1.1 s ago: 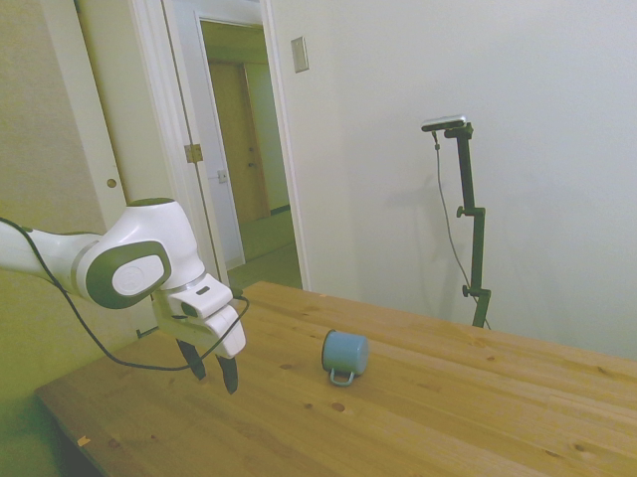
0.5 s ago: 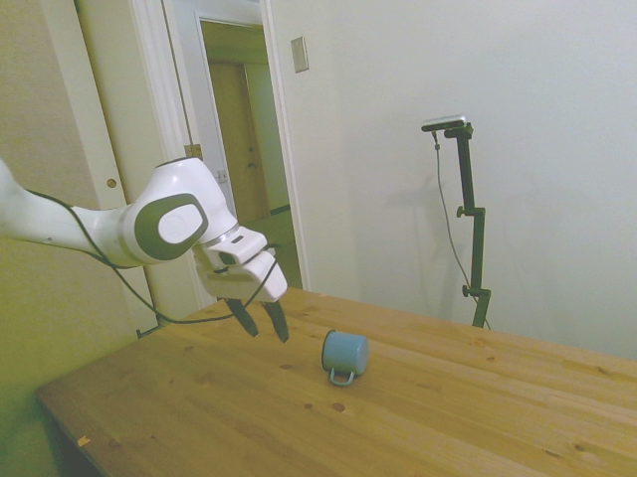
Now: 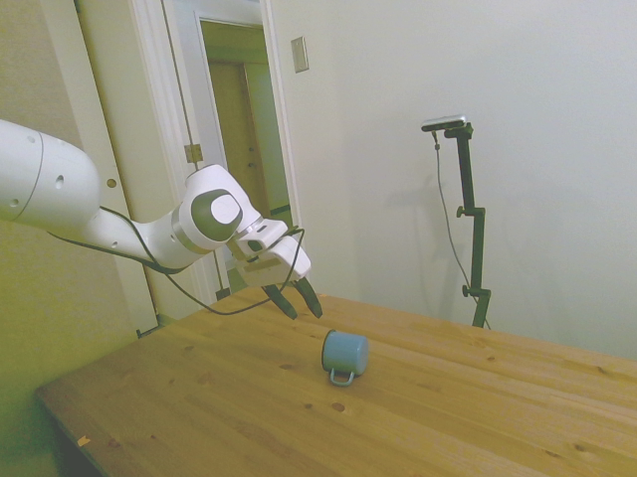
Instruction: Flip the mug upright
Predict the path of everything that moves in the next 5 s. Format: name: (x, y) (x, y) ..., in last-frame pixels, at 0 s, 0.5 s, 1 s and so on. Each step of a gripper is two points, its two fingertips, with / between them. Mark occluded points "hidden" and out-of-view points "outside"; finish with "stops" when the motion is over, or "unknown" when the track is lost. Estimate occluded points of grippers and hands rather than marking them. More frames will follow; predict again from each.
blue mug: (344, 355) (344, 355) (344, 355) (344, 355) (345, 355) (346, 353) (351, 347) (355, 341) (357, 324) (333, 305) (314, 314)
gripper: (318, 314)/(295, 315) (322, 325)/(302, 331) (337, 331)/(320, 341) (347, 329)/(334, 341) (355, 329)/(343, 342) (359, 327)/(348, 341) (359, 335)/(350, 345) (358, 338)/(355, 342) (368, 304)/(368, 304) (340, 303)/(340, 303) (329, 311)/(329, 311)

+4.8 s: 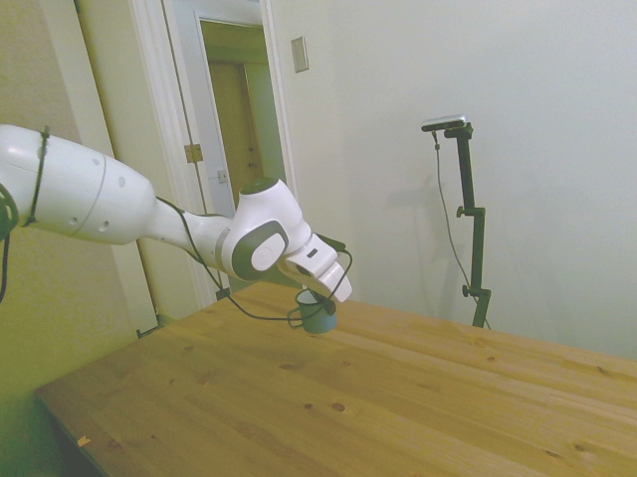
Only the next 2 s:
blue mug: (316, 312) (314, 317) (314, 322) (314, 327) (315, 331)
gripper: (331, 311)/(331, 311) (329, 318)/(329, 318) (329, 329)/(329, 329) (329, 330)/(328, 330) (338, 315)/(326, 309)

